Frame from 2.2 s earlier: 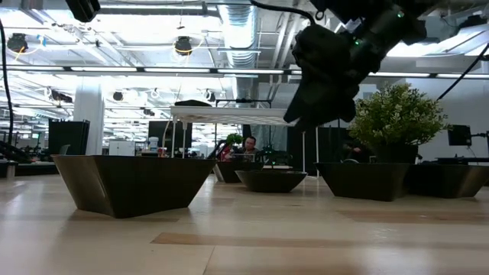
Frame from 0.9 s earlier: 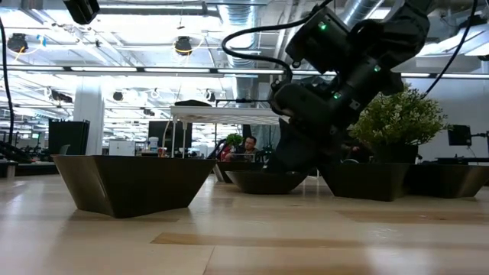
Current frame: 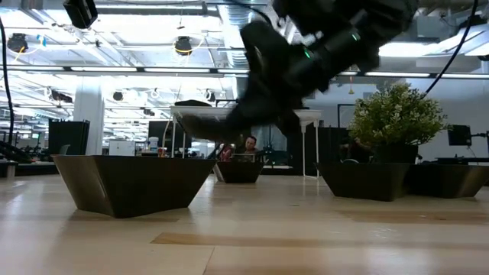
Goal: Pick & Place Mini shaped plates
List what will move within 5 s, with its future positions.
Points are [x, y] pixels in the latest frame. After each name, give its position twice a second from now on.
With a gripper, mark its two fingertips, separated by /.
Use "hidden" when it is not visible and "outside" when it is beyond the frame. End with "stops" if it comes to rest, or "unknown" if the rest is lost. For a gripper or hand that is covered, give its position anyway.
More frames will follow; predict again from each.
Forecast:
shallow black oval dish: [209, 127] [167, 40] [162, 21] [165, 28] [170, 35] [171, 38] [173, 45] [173, 47] [172, 46] [168, 43] [160, 38]
robot's left gripper: outside [137, 1]/outside [156, 3]/outside [152, 6]/outside [148, 35]/[148, 16] [154, 58]/[157, 39] [158, 58]/[161, 41] [162, 67]/[165, 55] [163, 64]/[163, 61] stops
robot's right gripper: [223, 133]/[223, 133] [181, 47]/[181, 47] [180, 22]/[180, 22] [187, 36]/[187, 36] [190, 38]/[190, 38] [190, 39]/[190, 39] [193, 46]/[193, 46] [193, 47]/[193, 47] [190, 44]/[191, 45] [183, 32]/[190, 40] [179, 29]/[194, 44]

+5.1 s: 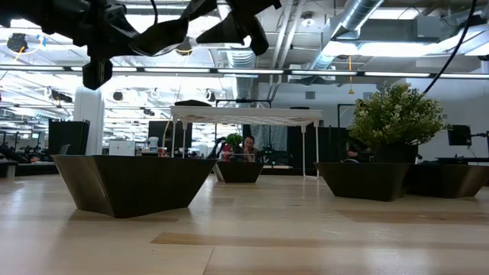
shallow black oval dish: [159, 37] [169, 49] [179, 28] [186, 45] [193, 74] [190, 95] [189, 104] stops
robot's left gripper: [158, 66]/[159, 66] [163, 72]/[163, 71] [177, 41]/[177, 41] [179, 72]/[179, 72] [188, 90]/[189, 90] [189, 93]/[191, 92] [191, 91]/[193, 87] [180, 55]/[182, 50] [179, 27]/[177, 18] [172, 2]/outside outside
robot's right gripper: [180, 24]/[196, 41] outside outside [247, 18]/[256, 22] [243, 34]/[253, 38] [243, 36]/[253, 40] [244, 35]/[253, 39] [269, 16]/[277, 22] [300, 1]/[304, 15] outside/[301, 4] [322, 30]/[328, 47]

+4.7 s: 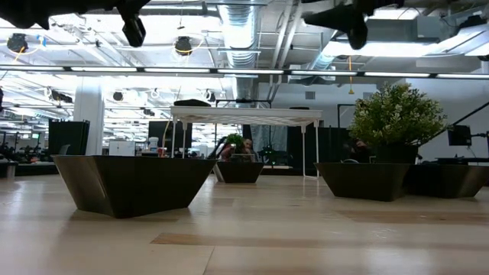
small glossy black plate: hidden hidden hidden hidden hidden hidden hidden hidden hidden [234, 28] [218, 16]
robot's right gripper: outside/[304, 15] [340, 66]/[350, 79] [352, 118]/[365, 126] [378, 145]/[394, 150] [374, 169]/[397, 172] [370, 184]/[387, 186] [368, 183]/[376, 185] [358, 173]/[359, 173] [294, 103]/[294, 103] [249, 32]/[249, 32] [226, 21]/[226, 21]

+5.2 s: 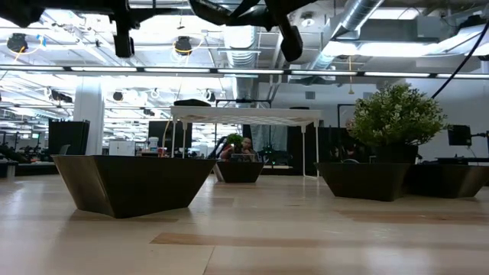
small glossy black plate: [212, 11] [216, 28] [222, 42] [208, 59] [191, 64] [190, 66] [188, 65] [187, 61] [188, 57] [187, 62] [189, 71]
robot's left gripper: [179, 19]/[177, 1] [182, 32]/[182, 13] [177, 70]/[181, 55] [177, 82]/[182, 66] [177, 82]/[182, 67] [174, 90]/[178, 79] [175, 89]/[176, 87] stops
robot's right gripper: [227, 21]/[227, 21] [232, 32]/[232, 32] [239, 44]/[239, 44] [228, 76]/[228, 76] [204, 67]/[204, 67] [210, 74]/[210, 74] [208, 71]/[208, 71] [194, 65]/[205, 74] [200, 41]/[221, 62] [243, 12]/[258, 31] [264, 26]/[278, 38]

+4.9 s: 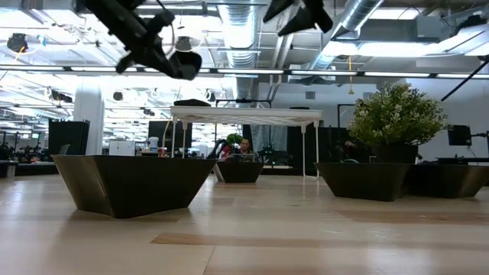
small glossy black plate: [185, 65] [192, 82] [190, 90] [191, 96] [191, 103] stops
robot's left gripper: [171, 82]/[171, 82] [180, 101]/[180, 101] [178, 102]/[179, 101] [175, 98]/[180, 94] [175, 61]/[178, 54] [163, 85]/[164, 75] [128, 115]/[128, 104] [104, 117]/[104, 103] [110, 116]/[111, 103] [113, 113]/[114, 100] [115, 113]/[116, 100]
robot's right gripper: [263, 18]/[276, 32] [267, 44]/[280, 54] [266, 44]/[279, 54] [265, 43]/[278, 53] [253, 35]/[265, 45] [240, 41]/[252, 55] [223, 116]/[235, 119] [229, 151]/[233, 144] [235, 162]/[239, 155] [228, 176]/[231, 167] [231, 174]/[233, 170]

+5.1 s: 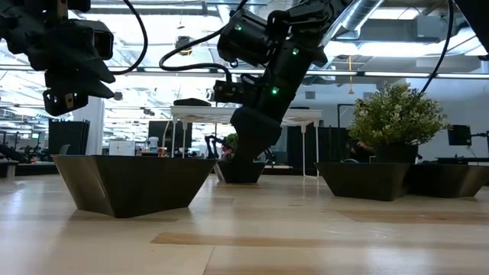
small angular black bowl: [240, 172] [231, 120] [221, 68] [226, 53] [238, 83] [241, 101] [241, 106] stops
robot's left gripper: [115, 113]/[116, 100] [115, 113]/[116, 100] [115, 113]/[116, 100] [120, 114]/[121, 102] [133, 117]/[136, 107] [137, 118]/[140, 109] [137, 118]/[140, 109] [136, 117]/[139, 107] [119, 130]/[120, 121] stops
robot's right gripper: [232, 173]/[233, 171] [230, 161]/[230, 161] [206, 72]/[206, 72] [215, 48]/[215, 48] [230, 77]/[230, 77] [234, 101]/[234, 101] [234, 101]/[235, 100] [229, 89]/[230, 87] [243, 51]/[244, 55] [301, 16]/[303, 33] [395, 74]/[402, 88]

